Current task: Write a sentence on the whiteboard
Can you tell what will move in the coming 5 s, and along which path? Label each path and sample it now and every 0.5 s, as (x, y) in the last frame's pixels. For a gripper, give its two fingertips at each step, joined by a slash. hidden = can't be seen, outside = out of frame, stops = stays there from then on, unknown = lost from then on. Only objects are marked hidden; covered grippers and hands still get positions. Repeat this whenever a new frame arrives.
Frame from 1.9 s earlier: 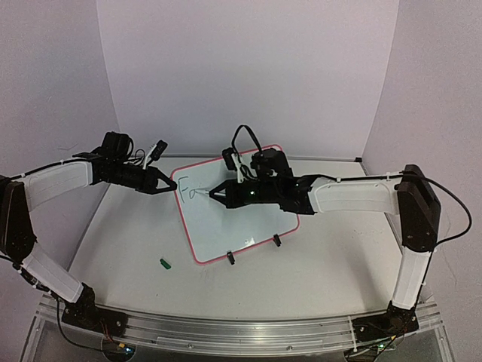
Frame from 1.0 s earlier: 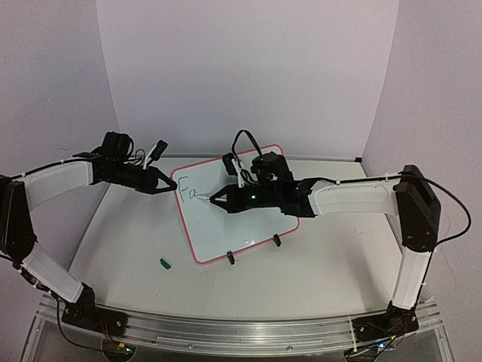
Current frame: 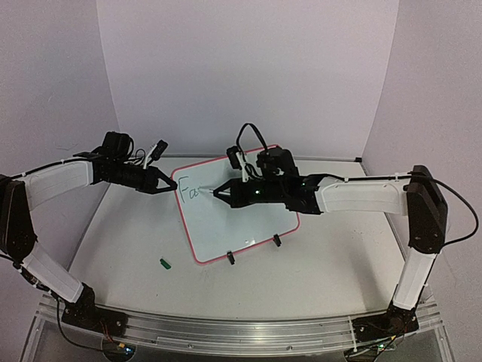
white marker pen: (215, 193) (212, 191) (213, 192) (217, 189) (214, 184) (212, 182) (214, 192) (217, 197) (220, 188) (219, 175) (219, 176)
right gripper: (213, 191)/(213, 195) (211, 189)/(211, 194) (211, 190)/(211, 194) (214, 187)/(214, 192) (212, 181)/(212, 186) (211, 179)/(210, 184) (212, 190)/(212, 195) (215, 195)/(215, 199) (218, 186)/(218, 190) (217, 172)/(217, 177) (218, 174)/(217, 178)

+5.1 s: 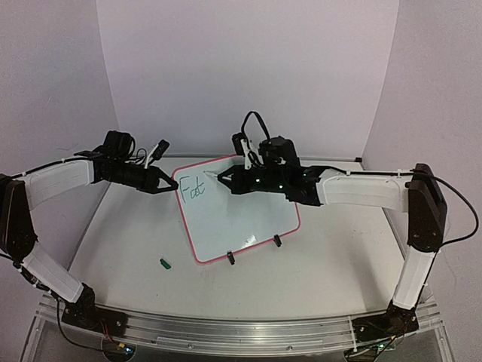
white marker pen: (219, 177) (220, 190) (221, 194) (221, 191) (221, 188) (223, 187) (225, 189) (226, 194) (233, 188) (246, 178) (249, 181)
right gripper: (218, 175)/(217, 179) (218, 188)/(218, 192) (218, 192)/(218, 196) (218, 189)/(218, 193) (219, 185)/(219, 190) (222, 184)/(222, 188) (223, 187)/(222, 192) (224, 192)/(224, 196) (232, 185)/(232, 190) (245, 175)/(244, 179) (247, 178)/(247, 183)

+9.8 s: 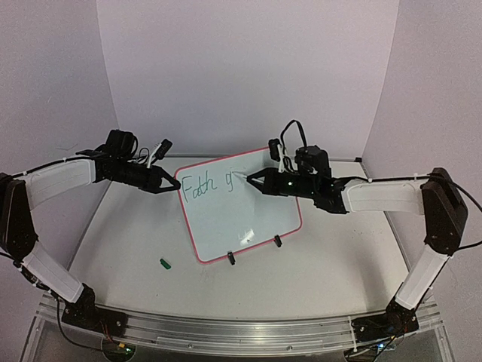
white marker pen: (249, 179) (249, 186) (252, 184) (254, 175) (254, 183) (257, 186) (267, 179) (271, 176) (263, 176) stops
right gripper: (247, 176)/(246, 180) (248, 183)/(247, 188) (251, 181)/(250, 186) (252, 172)/(252, 177) (252, 179)/(251, 184) (255, 184)/(255, 189) (265, 176)/(264, 181) (270, 173)/(269, 177) (261, 173)/(260, 177) stops

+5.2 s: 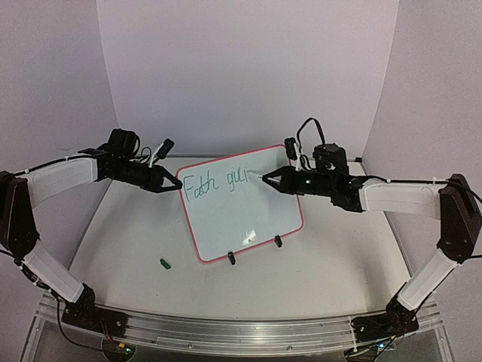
white marker pen: (264, 179) (262, 175) (262, 172) (267, 171) (267, 174) (265, 176) (266, 179) (266, 177) (266, 167) (267, 171) (271, 182)
right gripper: (263, 176)/(262, 180) (260, 172)/(260, 176) (260, 169)/(259, 173) (266, 168)/(265, 172) (265, 171)/(264, 176) (264, 173)/(263, 177) (264, 177)/(264, 181) (265, 174)/(264, 179) (265, 164)/(264, 168) (265, 168)/(264, 172) (269, 179)/(268, 183)

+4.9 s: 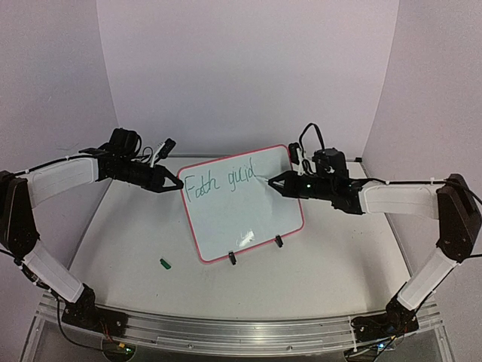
white marker pen: (270, 183) (273, 179) (273, 178) (273, 177) (274, 175) (273, 174) (275, 179) (279, 178) (278, 169) (277, 172) (279, 179)
right gripper: (268, 179)/(268, 184) (271, 175)/(271, 180) (271, 175)/(271, 180) (272, 174)/(271, 179) (272, 172)/(272, 177) (272, 171)/(271, 176) (274, 176)/(273, 181) (277, 175)/(276, 179) (277, 166)/(276, 170) (276, 169)/(275, 173) (278, 176)/(277, 180)

